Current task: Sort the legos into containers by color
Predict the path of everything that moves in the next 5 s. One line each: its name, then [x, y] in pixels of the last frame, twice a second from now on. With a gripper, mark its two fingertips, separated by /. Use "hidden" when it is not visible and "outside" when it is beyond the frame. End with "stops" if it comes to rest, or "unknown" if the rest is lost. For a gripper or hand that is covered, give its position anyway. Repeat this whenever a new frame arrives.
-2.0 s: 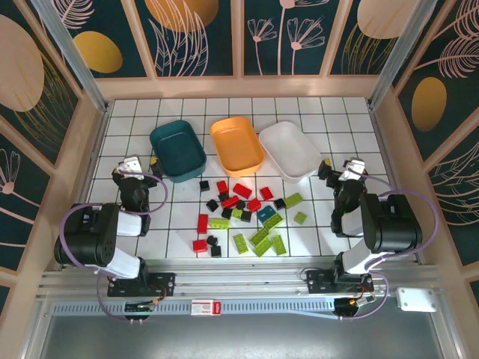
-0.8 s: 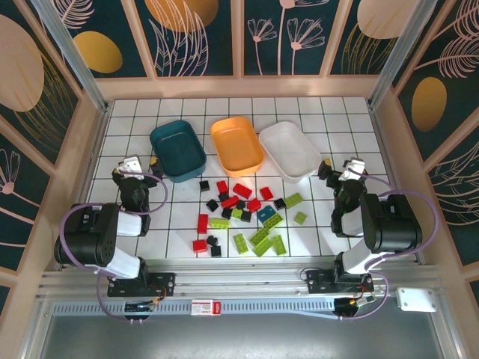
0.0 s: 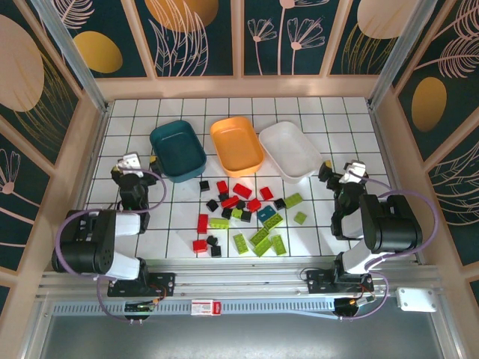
white plastic bin: [290, 152] [290, 152] [290, 152] [287, 150] [282, 148] stops
robot's left gripper: [123, 164]/[150, 157] [104, 151]/[126, 135] [114, 159]/[125, 140] [143, 153]/[156, 141] [165, 165]/[179, 156] [180, 173]/[197, 167] [180, 176]/[197, 169] [180, 177]/[198, 170] [180, 179]/[199, 172] [184, 186]/[203, 180] [188, 202]/[207, 198]
robot's right gripper: [330, 161]/[356, 168] [327, 160]/[352, 165] [348, 132]/[372, 146] [327, 141]/[344, 156] [295, 151]/[311, 162] [288, 162]/[306, 171] [298, 203]/[313, 210] [293, 217]/[307, 222] [296, 214]/[303, 216] [277, 158]/[283, 160] [271, 144]/[287, 149]

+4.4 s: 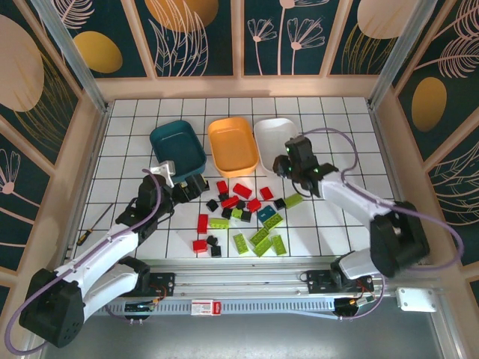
long red lego: [203, 224] hidden hidden hidden hidden hidden hidden [238, 143] stops
robot's left gripper: [183, 184]/[202, 178] [186, 197]/[205, 192] [189, 221]/[206, 219] [194, 222]/[208, 221] [195, 219]/[203, 218] [223, 148]/[230, 147] [230, 135]/[237, 134] [218, 144]/[237, 141] [196, 203]/[217, 201] [200, 201]/[215, 200] [206, 206]/[217, 205]
robot's right gripper: [278, 164]/[285, 166] [269, 144]/[285, 148] [275, 169]/[290, 173] [279, 164]/[294, 168] [281, 165]/[297, 169] [283, 170]/[298, 174] [286, 173]/[301, 177] [287, 174]/[303, 179] stops

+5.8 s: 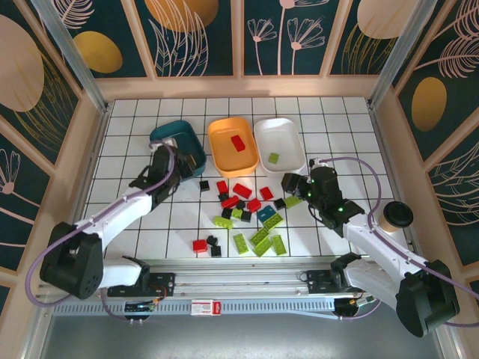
long green lego: [293, 200] [293, 200] [293, 200] hidden hidden [293, 202] [294, 192] [290, 165] [278, 144] [277, 142] [279, 151]
robot's left gripper: [184, 163]/[189, 161] [173, 139]/[177, 136] [168, 139]/[185, 129] [181, 176]/[200, 167] [178, 188]/[196, 179] [177, 191]/[196, 182] [178, 192]/[196, 183] [179, 195]/[198, 187] [179, 199]/[198, 191] [184, 212]/[205, 207] [201, 220]/[225, 222]
robot's right gripper: [286, 177]/[302, 182] [286, 180]/[302, 184] [286, 185]/[302, 189] [287, 197]/[302, 203] [292, 195]/[306, 205] [289, 193]/[302, 201] [300, 192]/[306, 195] [289, 149]/[295, 151] [278, 137]/[291, 141] [272, 157]/[287, 160] [275, 172]/[290, 176]

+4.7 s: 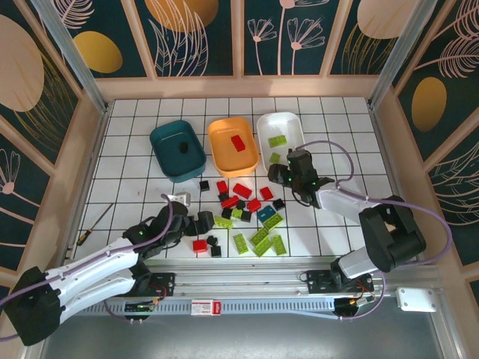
white plastic bin: [281, 142] [281, 153] stops
square green lego: [275, 158] hidden hidden hidden [277, 172] stops
long green lego: [278, 141] [280, 159] stops
long green lego: [222, 222] hidden hidden hidden hidden hidden hidden hidden hidden [282, 141] [282, 141]
robot's left gripper: [189, 219]/[210, 216] [203, 217]/[228, 221] [211, 214]/[234, 219] [214, 214]/[238, 219] [215, 216]/[238, 222] [219, 214]/[235, 218] [240, 169]/[256, 172] [273, 141]/[291, 144] [264, 134]/[289, 138] [221, 176]/[245, 178] [204, 189]/[227, 189]
robot's right gripper: [273, 170]/[287, 174] [276, 173]/[291, 176] [277, 170]/[293, 173] [279, 170]/[295, 174] [280, 168]/[297, 172] [282, 167]/[299, 171] [292, 169]/[308, 174] [293, 177]/[308, 183] [284, 191]/[298, 195] [275, 205]/[289, 207] [277, 200]/[288, 202]

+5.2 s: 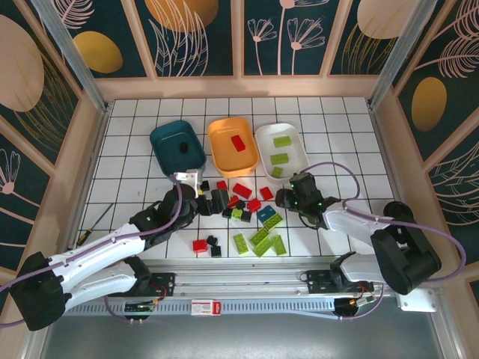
small red lego: [200, 246] [200, 246] [200, 246] [200, 246] [200, 246] [200, 246] hidden hidden hidden hidden [242, 165]
robot's left gripper: [202, 192]/[225, 192] [194, 193]/[218, 192] [166, 196]/[191, 188] [160, 202]/[186, 193] [181, 212]/[205, 209] [192, 234]/[212, 233] [191, 243]/[209, 244] [197, 242]/[204, 243] [200, 191]/[208, 191] [236, 138]/[243, 137] [233, 131]/[251, 130]
robot's right gripper: [280, 197]/[294, 199] [282, 200]/[290, 201] [232, 165]/[238, 164] [182, 155]/[189, 153] [193, 155]/[206, 153] [230, 179]/[244, 177] [245, 183]/[259, 182] [255, 178]/[268, 178] [264, 176]/[278, 176] [268, 188]/[282, 189] [264, 195]/[277, 194]

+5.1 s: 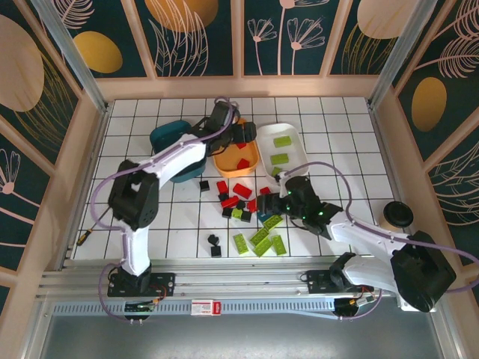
small black lego: [213, 239] hidden hidden hidden hidden hidden hidden [190, 163] stops
robot's left gripper: [231, 132]/[250, 130] [187, 155]/[212, 151] [168, 184]/[192, 177] [165, 187]/[189, 179] [162, 194]/[185, 186] [165, 200]/[188, 192] [195, 225]/[216, 225] [210, 246]/[226, 250] [211, 246]/[221, 248] [194, 193]/[200, 191] [175, 148]/[181, 145]
robot's right gripper: [258, 199]/[271, 198] [213, 233]/[225, 223] [204, 239]/[215, 229] [209, 236]/[213, 232] [194, 167]/[198, 165] [178, 149]/[189, 146] [203, 153]/[215, 150] [230, 177]/[243, 175] [238, 174]/[251, 171] [243, 171]/[256, 168] [247, 176]/[261, 174]

